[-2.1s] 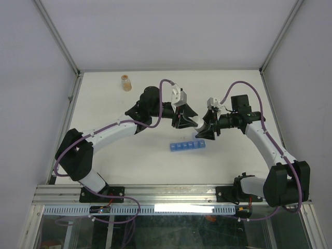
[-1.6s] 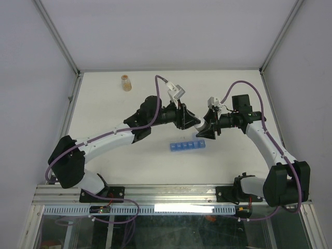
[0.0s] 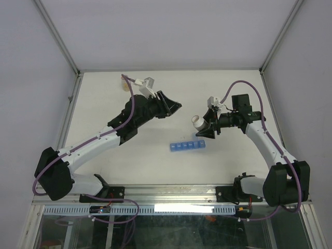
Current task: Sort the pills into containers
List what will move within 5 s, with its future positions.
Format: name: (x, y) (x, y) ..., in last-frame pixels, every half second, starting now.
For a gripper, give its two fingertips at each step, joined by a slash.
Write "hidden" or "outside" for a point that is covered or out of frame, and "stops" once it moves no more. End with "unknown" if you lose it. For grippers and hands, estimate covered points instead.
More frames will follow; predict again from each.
white pill bottle: (200, 123) (200, 123) (200, 123) (200, 123) (202, 122) (208, 117) (216, 107) (224, 88) (234, 72) (218, 107) (212, 123)
robot's left gripper: (175, 105)/(180, 104) (140, 105)/(146, 103) (129, 110)/(135, 108) (125, 115)/(134, 111) (137, 103)/(151, 96) (184, 70)/(197, 62) (182, 68)/(195, 58) (171, 89)/(187, 94) (163, 112)/(177, 123) (152, 120)/(168, 129) (146, 123)/(161, 132)
robot's right gripper: (196, 134)/(196, 125) (196, 134)/(196, 125) (196, 134)/(196, 125) (196, 134)/(196, 125) (197, 132)/(198, 124) (202, 128)/(204, 119) (207, 123)/(210, 115) (218, 91)/(223, 84) (218, 81)/(222, 71) (209, 121)/(212, 111) (209, 147)/(210, 138)

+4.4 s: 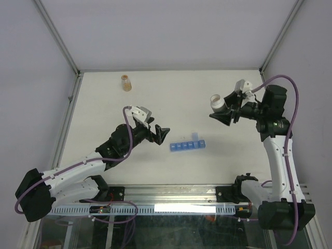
white pill bottle: (219, 105) (213, 121) (207, 137) (206, 140) (206, 140) (205, 141) hidden hidden hidden hidden hidden
robot's left gripper: (154, 118)/(169, 128) (146, 124)/(161, 133) (145, 123)/(160, 132) stops
robot's right gripper: (210, 114)/(213, 104) (209, 144)/(210, 135) (209, 151)/(209, 142) (209, 150)/(209, 141) (210, 150)/(210, 142) stops

